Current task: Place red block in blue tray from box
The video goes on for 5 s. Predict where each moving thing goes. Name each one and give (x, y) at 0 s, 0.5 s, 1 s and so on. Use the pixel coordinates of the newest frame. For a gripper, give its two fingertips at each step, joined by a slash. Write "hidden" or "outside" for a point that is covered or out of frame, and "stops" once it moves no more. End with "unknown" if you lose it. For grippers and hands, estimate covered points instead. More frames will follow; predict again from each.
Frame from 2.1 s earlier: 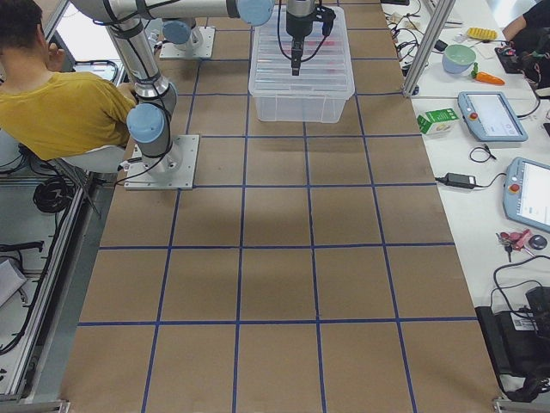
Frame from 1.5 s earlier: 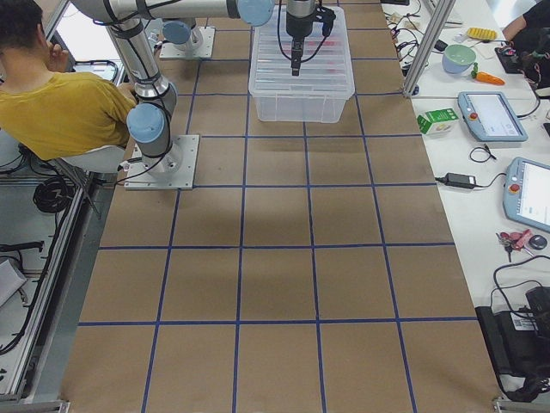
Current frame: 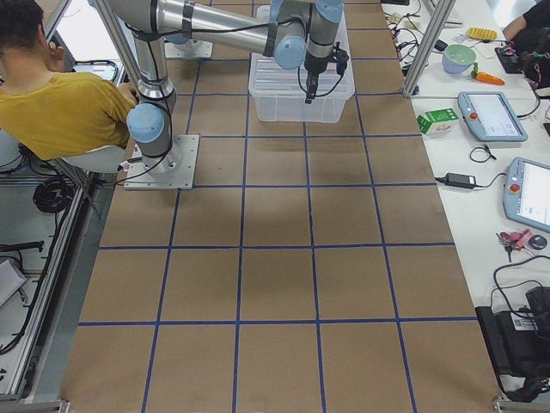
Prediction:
clear plastic box lid: (302, 49) (302, 49) (302, 50) (302, 51) (302, 53) (302, 55) (302, 59) (302, 63) (302, 66) (302, 69) (303, 73)
robot's right gripper: (309, 84)/(308, 102) (309, 89)/(308, 107) (308, 92)/(308, 110) (310, 93)/(311, 111) (312, 97)/(313, 115) (313, 102)/(314, 120) (314, 105)/(316, 123) (315, 111)/(317, 130) (315, 113)/(318, 133) (315, 118)/(319, 138) (315, 124)/(319, 144)

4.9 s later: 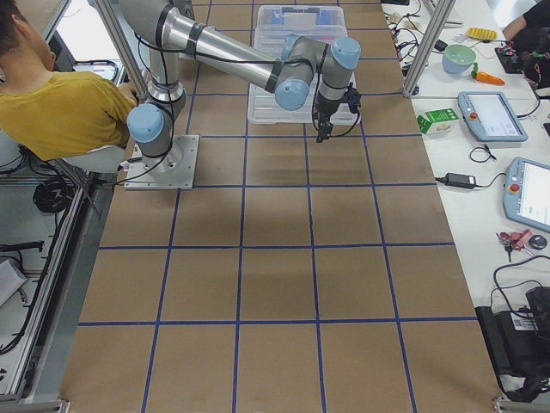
robot's left gripper: outside outside outside outside outside outside/(287, 8) (286, 15)/(282, 25) (285, 26)/(281, 36) (285, 30)/(282, 40) (286, 33)/(283, 43) (285, 36)/(282, 45)
robot's right gripper: (315, 122)/(319, 142) (315, 127)/(320, 147) (316, 130)/(320, 150) (316, 127)/(320, 147) (316, 110)/(318, 130) (311, 84)/(310, 103) (309, 73)/(308, 92) (303, 67)/(302, 85) (299, 62)/(300, 79) stops

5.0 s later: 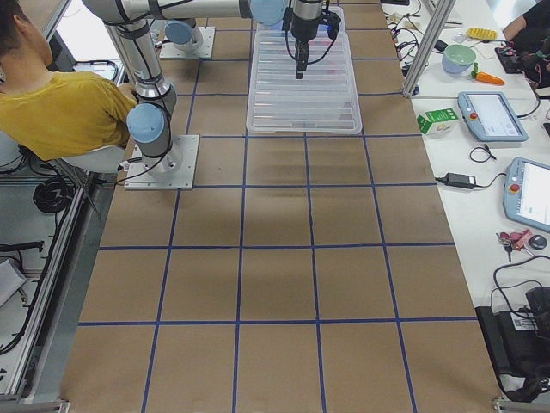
robot's left gripper: (285, 36)/(282, 45) (284, 39)/(282, 49) (283, 43)/(281, 52) (285, 46)/(283, 51) (289, 40)/(288, 44) (294, 18)/(293, 21) outside outside (300, 7)/(299, 9) (300, 14)/(299, 17) (299, 15)/(299, 18)

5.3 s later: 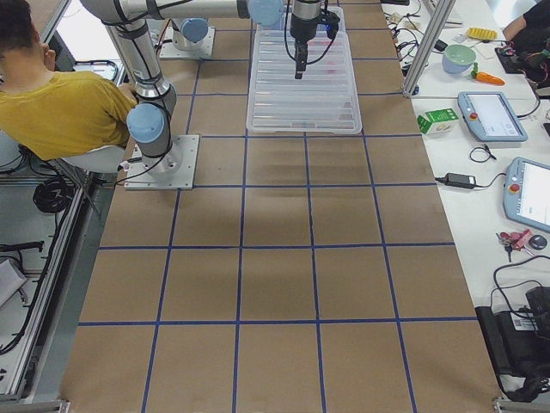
clear plastic box lid: (303, 79) (303, 79) (303, 79) (303, 79) (303, 79) (303, 79) (304, 77) (304, 74) (303, 68) (302, 61) (301, 56)
robot's left gripper: (302, 7)/(300, 13) outside outside outside outside stops
robot's right gripper: (298, 61)/(299, 78) (301, 66)/(301, 84) (305, 96)/(303, 115) (307, 118)/(306, 138) (307, 132)/(309, 152) (305, 136)/(306, 155) (304, 136)/(305, 155) (305, 130)/(305, 150) (306, 121)/(306, 140) (305, 114)/(306, 132) (303, 106)/(306, 123)

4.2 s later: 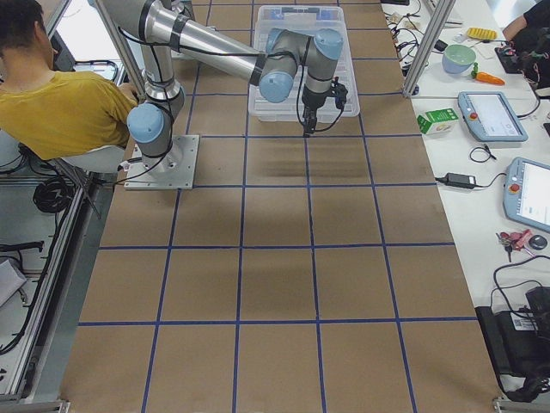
clear plastic box lid: (302, 65) (302, 60) (301, 54) (301, 50) stops
robot's right gripper: (306, 118)/(306, 137) (305, 111)/(306, 129) (303, 103)/(305, 121) (301, 100)/(304, 116) (301, 98)/(305, 115) (311, 86)/(315, 103) (310, 62)/(310, 80) (307, 56)/(305, 74) (298, 58)/(295, 75) stops

